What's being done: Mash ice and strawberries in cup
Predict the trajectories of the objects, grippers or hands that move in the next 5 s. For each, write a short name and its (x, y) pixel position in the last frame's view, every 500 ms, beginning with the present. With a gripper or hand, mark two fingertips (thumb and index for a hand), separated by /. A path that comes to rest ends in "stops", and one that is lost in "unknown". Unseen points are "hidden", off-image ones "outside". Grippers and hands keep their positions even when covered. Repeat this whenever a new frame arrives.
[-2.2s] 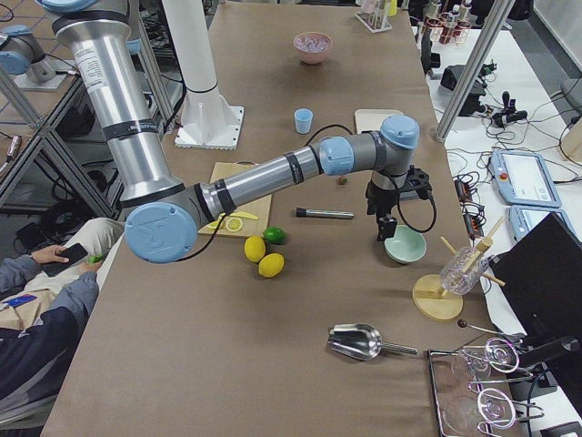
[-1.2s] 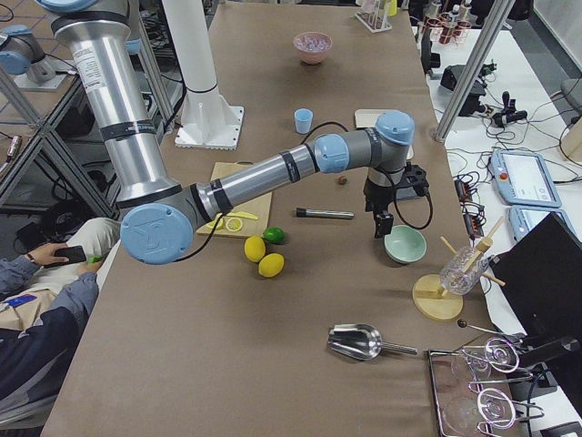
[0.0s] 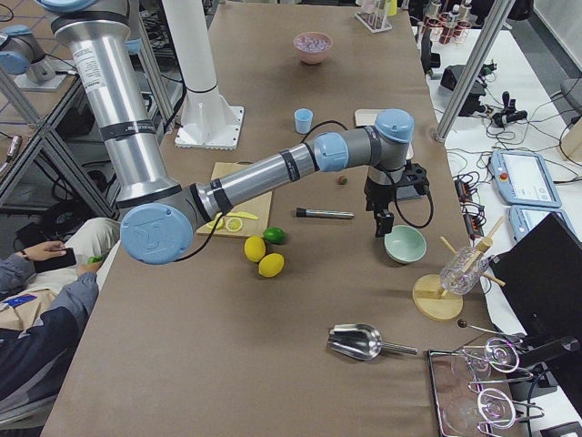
robot's left gripper: outside outside outside outside/(361, 5) (355, 29)/(345, 35) (344, 36)/(331, 40) (332, 38)/(317, 40) (329, 39)/(314, 41) (324, 46)/(309, 46) (320, 49)/(305, 49) (318, 52)/(302, 51)
robot's right gripper: (370, 212)/(379, 236) (369, 211)/(378, 236) (370, 212)/(378, 236) (369, 211)/(378, 235) (369, 212)/(376, 237) (369, 213)/(371, 237) (364, 208)/(364, 231) (363, 208)/(363, 231) (361, 211)/(360, 234) (359, 216)/(358, 238) (359, 217)/(358, 239)

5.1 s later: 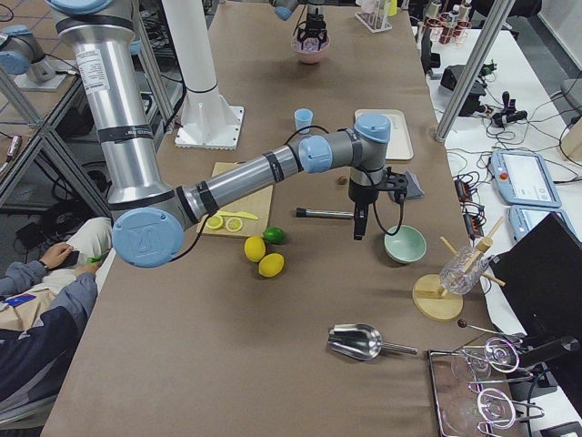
clear ice cube: (312, 46) (312, 47) (314, 46) (322, 46) (333, 47) (342, 48) (331, 66) (320, 83) (310, 98) (305, 105) hidden
robot's left gripper: (317, 52)/(302, 52) (315, 54)/(306, 54) (315, 51)/(311, 51) (322, 46)/(317, 46) (337, 44)/(332, 45) (345, 49)/(340, 49) (340, 65)/(335, 65) (325, 85)/(321, 85) (311, 100)/(307, 101) (307, 108)/(302, 109) (309, 110)/(304, 111)
robot's right gripper: (359, 217)/(358, 239) (361, 213)/(359, 235) (361, 210)/(360, 232) (360, 209)/(359, 231) (358, 207)/(358, 229) (357, 197)/(357, 219) (357, 183)/(360, 203) (358, 190)/(361, 210) (359, 193)/(362, 213) (358, 197)/(361, 217) (357, 199)/(360, 218)

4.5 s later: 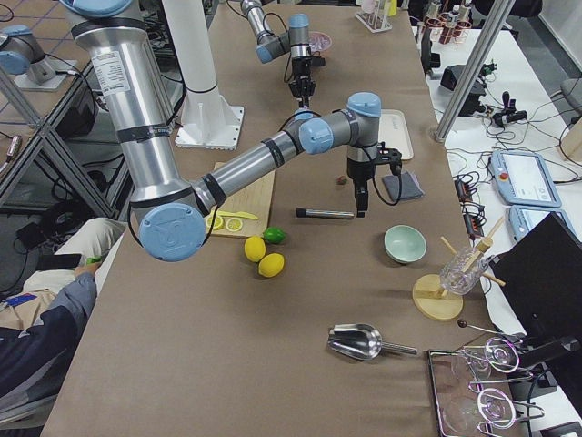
robot's left gripper: (307, 109)/(303, 109) (309, 110)/(304, 111) (319, 100)/(304, 101) (335, 77)/(320, 78) (347, 46)/(333, 47) (342, 30)/(328, 32) (337, 32)/(322, 32) (331, 35)/(316, 36) (327, 42)/(312, 43) (325, 47)/(310, 48) (325, 47)/(309, 48)
robot's right gripper: (358, 198)/(361, 217) (357, 199)/(360, 218) (357, 198)/(360, 218) (357, 195)/(360, 215) (352, 190)/(356, 209) (348, 187)/(353, 205) (347, 188)/(352, 206) (345, 191)/(347, 210) (342, 197)/(344, 215) (341, 203)/(342, 221) (340, 205)/(340, 223)

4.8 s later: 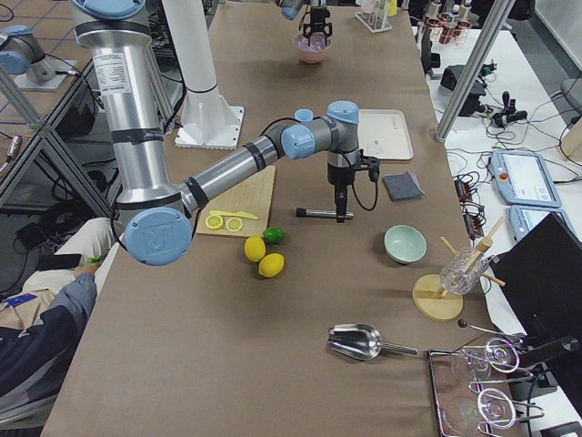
clear ice cube: (315, 47) (315, 47) (315, 47) (316, 47) (321, 43) (327, 40) (336, 40) (337, 50) (327, 76) (315, 99) (311, 105)
robot's left gripper: (325, 47)/(309, 48) (324, 47)/(309, 48) (318, 50)/(309, 50) (317, 50)/(312, 51) (319, 45)/(315, 45) (331, 39)/(327, 39) (338, 37)/(335, 37) (339, 47)/(336, 47) (333, 75)/(330, 75) (318, 98)/(314, 99) (312, 104)/(308, 104)
robot's right gripper: (340, 205)/(341, 223) (340, 205)/(340, 223) (342, 208)/(342, 225) (342, 207)/(342, 224) (342, 204)/(343, 222) (342, 199)/(343, 216) (341, 192)/(343, 209) stops

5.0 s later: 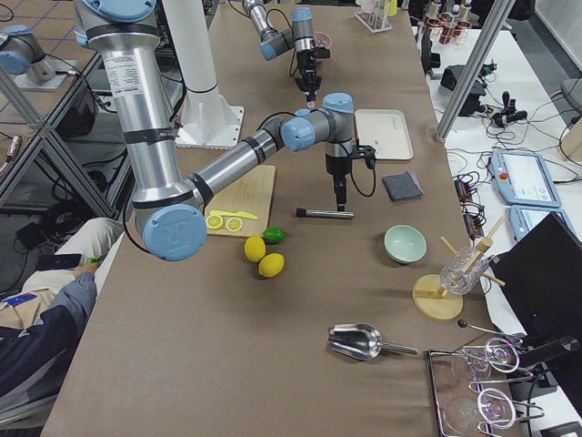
black smartphone: (58, 262) (58, 262) (58, 262) (58, 262) (58, 262) (58, 262) (58, 262) (58, 262) (58, 262) (52, 246) (33, 245)
hand on the left: outside outside outside outside outside outside outside outside (49, 266)/(57, 249) (49, 253)/(46, 238) (33, 251)/(32, 238)
robot's left gripper: (312, 103)/(309, 104) (307, 108)/(304, 108) (308, 107)/(304, 108) (317, 97)/(302, 99) (329, 77)/(313, 78) (335, 57)/(319, 58) (337, 43)/(321, 44) (336, 41)/(319, 41) (334, 43)/(318, 43) (332, 43)/(316, 43) (326, 41)/(310, 41)
robot's right gripper: (339, 195)/(341, 211) (339, 195)/(341, 211) (338, 194)/(340, 210) (338, 194)/(340, 210) (337, 194)/(339, 211) (336, 194)/(338, 211) (335, 195)/(337, 212) (331, 203)/(331, 220) (326, 212)/(325, 229) (322, 219)/(320, 237) (321, 222)/(319, 239)

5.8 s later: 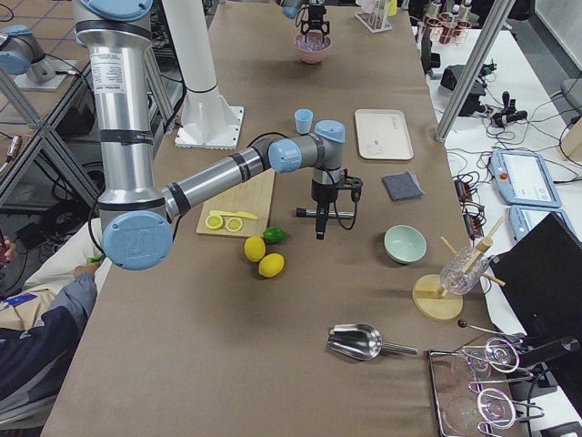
clear ice cube: (317, 46) (318, 47) (318, 48) (318, 48) (330, 39) (337, 34) (339, 38) (338, 47) (326, 68) (314, 89) (303, 107)
green-handled grabber tool: (98, 258) (98, 258) (98, 258) (98, 258) (92, 244) (71, 257) (64, 265) (62, 271) stops
hand on the right: (84, 265)/(99, 262) (84, 265)/(99, 262) (84, 264)/(100, 262) (84, 264)/(100, 261) (72, 254)/(92, 251) (48, 258)/(70, 261) (27, 259)/(39, 255) (10, 257)/(10, 245) (7, 256)/(7, 240) (3, 254)/(4, 235) (0, 252)/(2, 230)
robot's left gripper: (322, 45)/(306, 45) (321, 47)/(307, 46) (319, 49)/(311, 49) (322, 51)/(314, 51) (334, 43)/(326, 43) (340, 35)/(332, 35) (346, 35)/(338, 35) (341, 50)/(334, 50) (330, 76)/(323, 75) (315, 98)/(308, 99) (307, 109)/(300, 110)
robot's right gripper: (323, 222)/(320, 239) (322, 225)/(320, 242) (322, 225)/(320, 242) (324, 223)/(321, 240) (329, 209)/(328, 226) (330, 199)/(331, 216) (332, 195)/(333, 211) stops

